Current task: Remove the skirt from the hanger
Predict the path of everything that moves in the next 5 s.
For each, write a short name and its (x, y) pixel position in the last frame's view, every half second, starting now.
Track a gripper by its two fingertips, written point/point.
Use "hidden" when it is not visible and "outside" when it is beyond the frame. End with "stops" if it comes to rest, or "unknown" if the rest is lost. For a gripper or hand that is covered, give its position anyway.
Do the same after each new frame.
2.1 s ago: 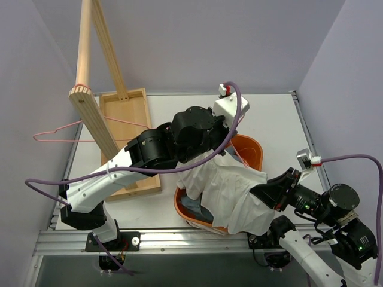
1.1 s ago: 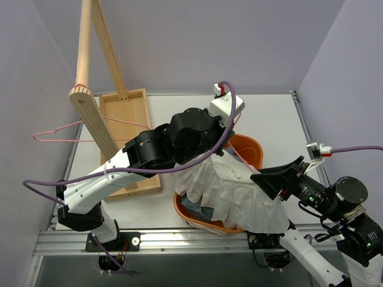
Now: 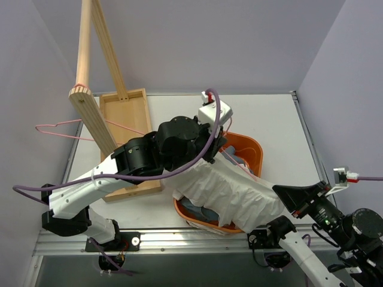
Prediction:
white ruffled skirt: (227, 192) (217, 193) (217, 194) (223, 180) (254, 164) (246, 170) (226, 175) (216, 181) (218, 182) stops
pink wire hanger: (218, 161) (216, 160) (238, 161) (235, 181) (207, 185) (202, 188) (201, 191) (200, 191) (202, 191) (202, 192) (206, 194)
robot's left gripper: (224, 138)/(224, 138) (213, 136)/(213, 136) (239, 131)/(239, 131) (248, 144)/(248, 144) (198, 153)/(198, 153) (206, 158)/(206, 158) (193, 158)/(193, 158) (204, 161)/(204, 161) (204, 162)/(204, 162) (206, 164)/(206, 164) (209, 166)/(209, 166)
robot's right gripper: (274, 185)/(275, 185) (283, 196)/(284, 196) (268, 191)/(269, 191) (260, 152)/(262, 152) (280, 117)/(282, 116) (260, 117)/(261, 116) (232, 128)/(233, 128) (230, 172)/(232, 173) (234, 174)/(239, 176) (226, 146)/(235, 149) (214, 180)/(216, 181)

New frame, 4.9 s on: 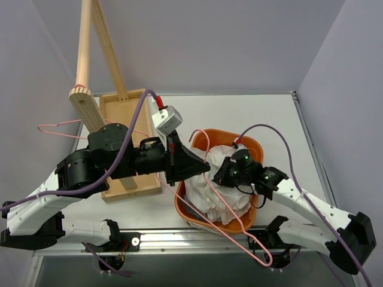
pink wire hanger: (206, 194) (209, 195) (214, 193) (212, 181) (210, 176) (209, 174) (209, 173) (213, 176) (215, 164) (194, 119) (161, 90)
robot's left gripper: (209, 166)/(209, 166) (211, 167)/(211, 167) (221, 166)/(221, 166) (216, 146)/(216, 146) (215, 146)/(215, 146) (213, 143)/(213, 143) (214, 144)/(214, 144) (205, 136)/(225, 152) (196, 140)/(212, 158) (184, 172)/(196, 189) (178, 188)/(191, 203)
robot's right gripper: (212, 179)/(214, 180) (218, 165)/(228, 169) (243, 160)/(259, 163) (262, 191)/(268, 187) (256, 198)/(260, 195) (255, 201)/(259, 196) (253, 202)/(255, 200) (254, 200)/(255, 199) (261, 192)/(262, 191) (229, 139)/(231, 138) (206, 105)/(207, 104)

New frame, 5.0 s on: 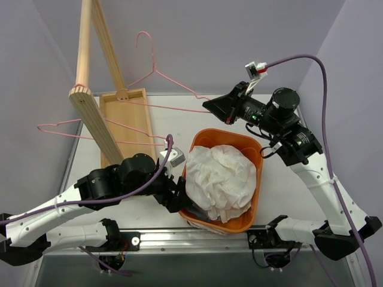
pink wire hanger: (159, 88) (127, 94) (115, 100) (114, 109) (105, 106) (93, 105) (101, 107) (93, 107) (97, 107) stops
robot's left gripper: (178, 188)/(191, 203) (181, 194)/(194, 207) (183, 196)/(196, 209) (183, 197)/(196, 209) (184, 197)/(197, 209) (184, 197)/(197, 209) (183, 196)/(196, 207) (176, 192)/(189, 204) (173, 211)/(175, 222) (168, 223)/(163, 234) (171, 230)/(165, 239)
robot's right gripper: (204, 104)/(205, 103) (176, 95)/(176, 94) (167, 97)/(168, 96) (163, 103)/(164, 101) (169, 113)/(176, 107) (187, 117)/(209, 112) (221, 126)/(246, 129) (248, 152)/(269, 158) (247, 178)/(256, 174) (232, 179)/(242, 174) (229, 183)/(230, 170)

